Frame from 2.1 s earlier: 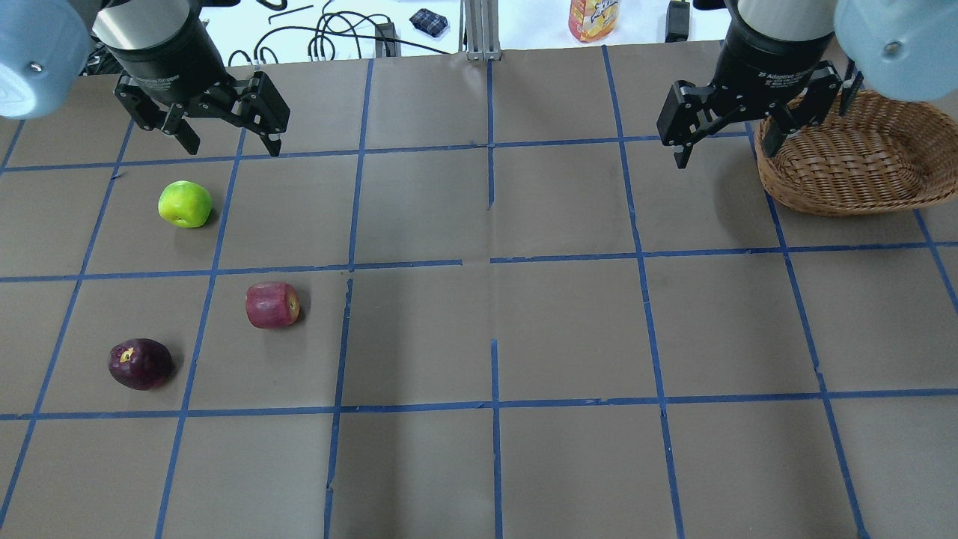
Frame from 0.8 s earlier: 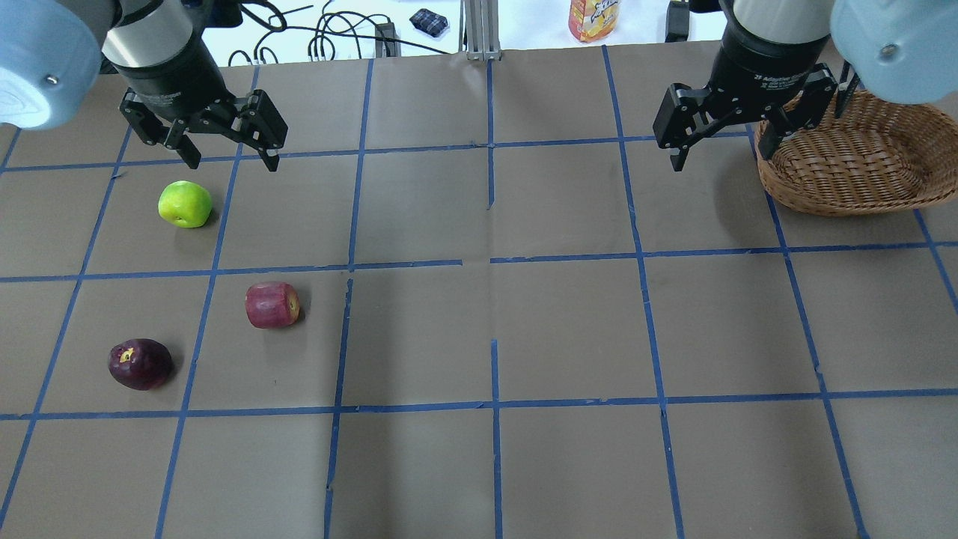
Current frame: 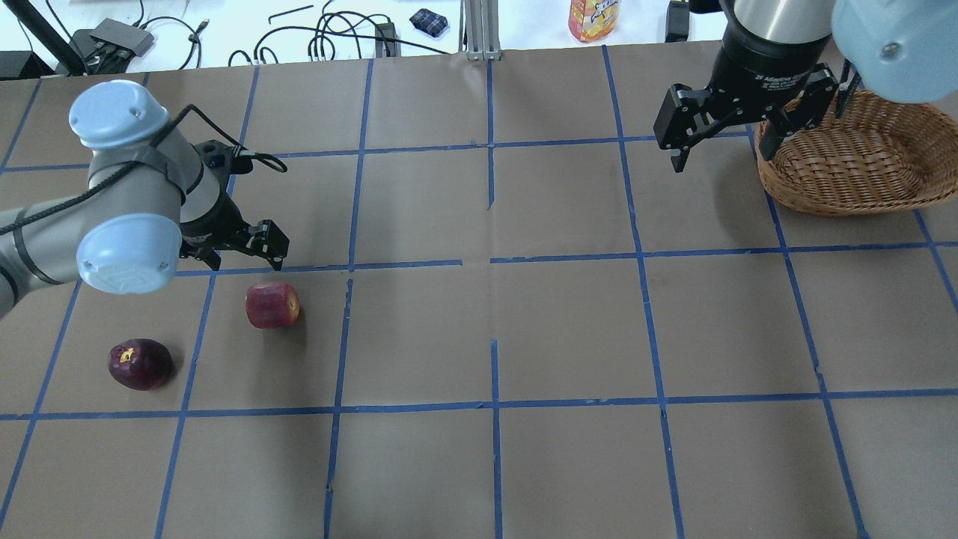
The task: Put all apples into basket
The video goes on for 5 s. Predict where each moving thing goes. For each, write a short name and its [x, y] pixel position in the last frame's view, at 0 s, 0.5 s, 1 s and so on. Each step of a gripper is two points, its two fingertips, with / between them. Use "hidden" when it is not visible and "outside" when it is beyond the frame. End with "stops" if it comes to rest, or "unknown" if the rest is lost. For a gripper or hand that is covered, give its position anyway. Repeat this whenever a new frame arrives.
red apple: [272, 305] [272, 307] [276, 292] [377, 252] [477, 251] [508, 259] [509, 246] stops
robot's left gripper: [221, 265]/[278, 265] [246, 293]/[298, 293] [261, 282]/[298, 283] [362, 240]/[400, 241] [461, 242]/[498, 241] [486, 249]/[525, 248] [412, 228]/[464, 224] [218, 246]/[276, 246] [105, 291]/[162, 291] [99, 336]/[152, 335] [111, 362]/[163, 361]
robot's right gripper: [679, 166]/[760, 155] [673, 165]/[753, 156] [673, 169]/[753, 159] [667, 175]/[746, 166] [669, 171]/[748, 163] [664, 169]/[740, 160] [638, 201]/[703, 194] [555, 232]/[613, 232] [484, 225]/[538, 228] [486, 233]/[539, 234] [489, 242]/[533, 243]

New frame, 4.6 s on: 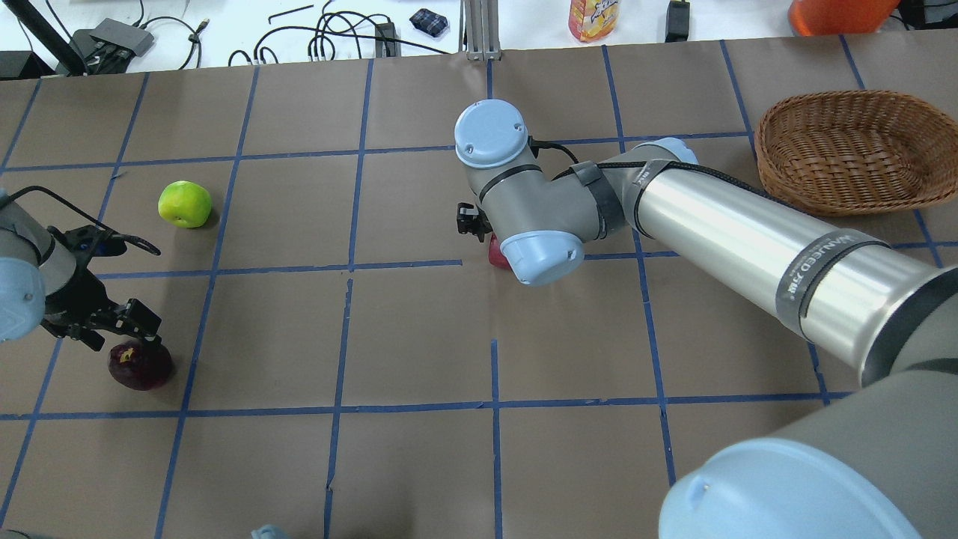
red apple: [510, 247] [510, 243] [623, 185] [747, 131] [806, 134] [799, 145] [792, 149] stops
dark purple apple: [141, 364] [137, 365] [178, 312] [251, 254] [414, 237] [481, 251] [500, 255] [506, 252] [506, 253] [506, 254] [514, 245]
robot's left gripper: [103, 345]/[157, 345] [112, 363]/[163, 362] [118, 341]/[160, 341] [226, 248]/[271, 247] [401, 232]/[443, 226] [465, 252]/[506, 249] [471, 246]/[520, 244] [388, 214]/[443, 209] [228, 193]/[282, 191] [146, 188]/[197, 193] [157, 191]/[203, 196]
robot's right gripper: [486, 237]/[538, 238] [493, 239]/[531, 240] [574, 170]/[614, 172] [730, 126]/[772, 123] [787, 129]/[826, 124] [787, 133]/[839, 126] [755, 125]/[810, 118] [622, 147]/[679, 152] [508, 192]/[562, 205] [485, 227]/[539, 238] [485, 248]/[536, 258]

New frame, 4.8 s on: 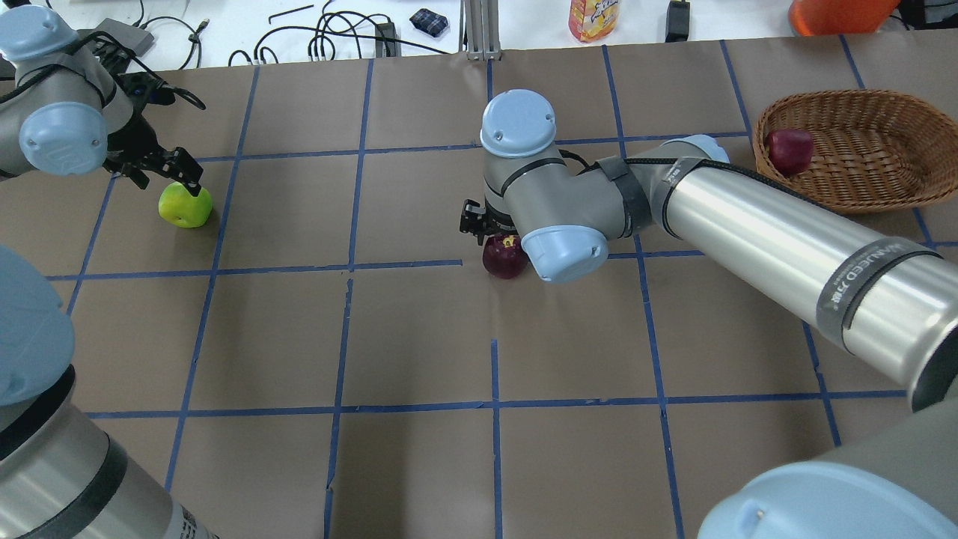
dark purple apple: [506, 255] [524, 234] [541, 213] [583, 187] [726, 141] [807, 129] [832, 150] [856, 171] [856, 171] hidden [856, 171]
green apple: [186, 204] [208, 203] [230, 203] [277, 206] [420, 223] [492, 237] [498, 246] [503, 254] stops
robot's left gripper: [148, 185]/[196, 192] [167, 199]/[212, 203] [182, 202]/[222, 204] [257, 201]/[300, 197] [422, 223]/[468, 213] [483, 248]/[528, 237] [463, 231]/[516, 223] [374, 189]/[431, 185] [255, 157]/[318, 161] [227, 151]/[296, 156] [227, 159]/[296, 160]
robot's right gripper: [485, 241]/[537, 251] [484, 252]/[535, 262] [486, 242]/[528, 250] [563, 177]/[607, 183] [716, 128]/[761, 124] [806, 117]/[852, 105] [841, 141]/[893, 129] [821, 138]/[878, 126] [703, 127]/[760, 113] [544, 177]/[602, 176] [487, 219]/[542, 223]

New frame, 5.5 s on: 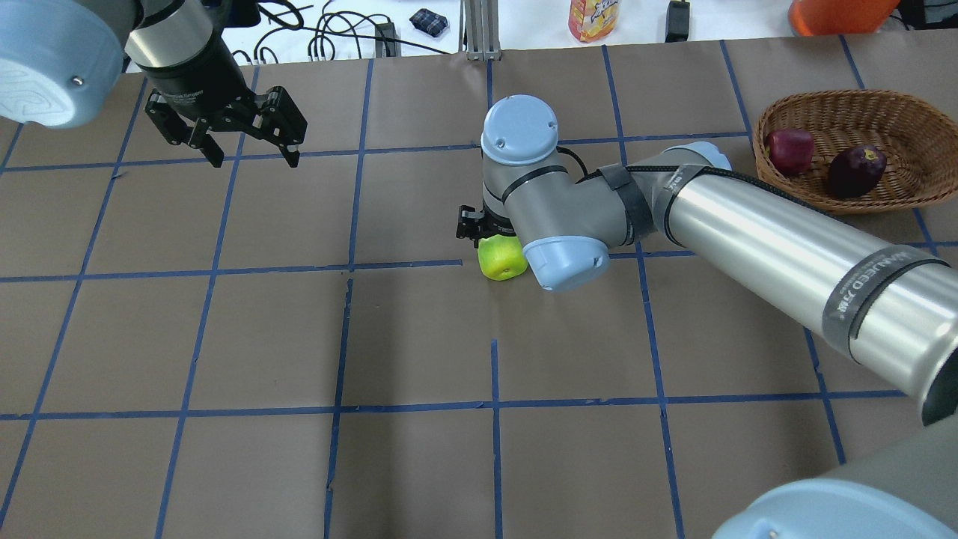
green apple: [503, 255] [503, 255] [505, 243] [635, 182] [756, 136] [862, 119] [896, 135] [896, 149] [904, 145] stops
robot's right gripper: [480, 243]/[534, 246] [477, 254]/[529, 255] [479, 239]/[525, 238] [567, 168]/[618, 171] [744, 129]/[796, 124] [855, 109]/[905, 99] [891, 128]/[938, 118] [896, 124]/[949, 114] [845, 107]/[906, 99] [733, 143]/[808, 143] [673, 149]/[753, 146]

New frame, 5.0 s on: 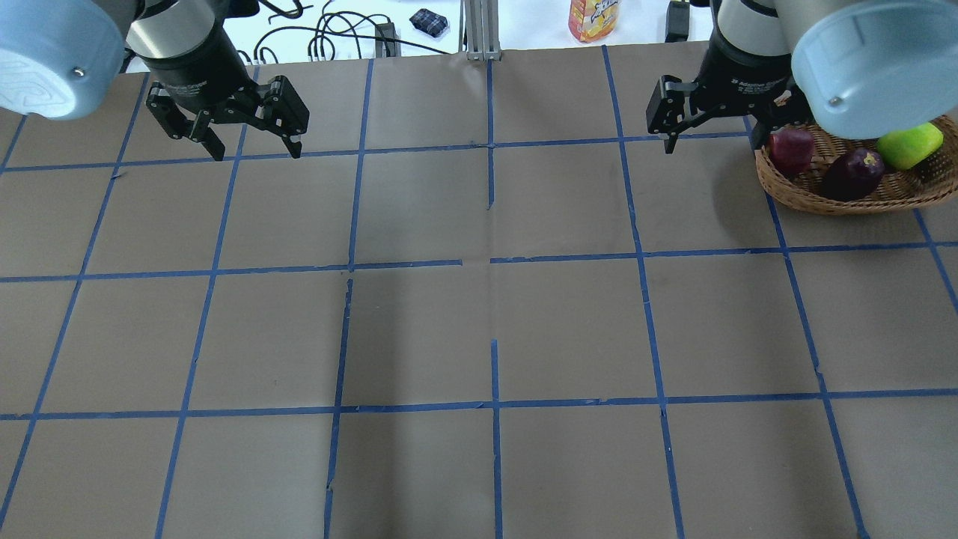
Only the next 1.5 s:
robot's right gripper: [672, 147]/[751, 144] [658, 142]/[738, 137] [642, 141]/[719, 138] [641, 135]/[718, 132]

